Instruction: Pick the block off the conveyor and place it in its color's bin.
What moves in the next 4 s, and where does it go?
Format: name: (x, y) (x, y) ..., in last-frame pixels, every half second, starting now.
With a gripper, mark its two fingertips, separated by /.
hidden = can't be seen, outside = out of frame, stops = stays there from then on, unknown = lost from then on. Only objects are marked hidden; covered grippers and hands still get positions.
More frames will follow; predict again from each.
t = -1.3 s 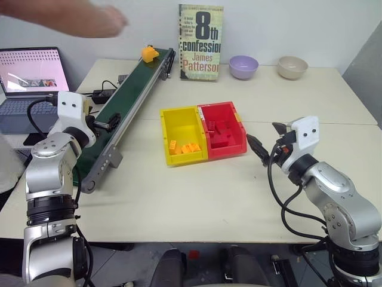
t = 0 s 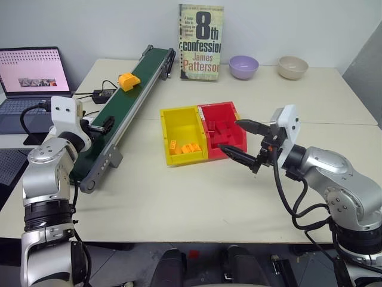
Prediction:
orange-yellow toy block: (129, 81) (117, 95) (105, 110) (88, 125) (107, 114) (152, 85) (181, 112) (177, 125) (175, 132)
left gripper: (113, 117)/(84, 111) (111, 115)/(86, 108) (110, 120)/(88, 110) (101, 126)/(84, 118) (125, 111)/(111, 104) (172, 85)/(160, 76) (196, 117)/(191, 106) (191, 124)/(183, 106) (180, 127)/(171, 105)
right gripper: (218, 145)/(235, 122) (218, 148)/(234, 126) (219, 149)/(235, 127) (219, 148)/(237, 126) (221, 151)/(238, 127) (223, 157)/(239, 130) (225, 162)/(243, 137) stops

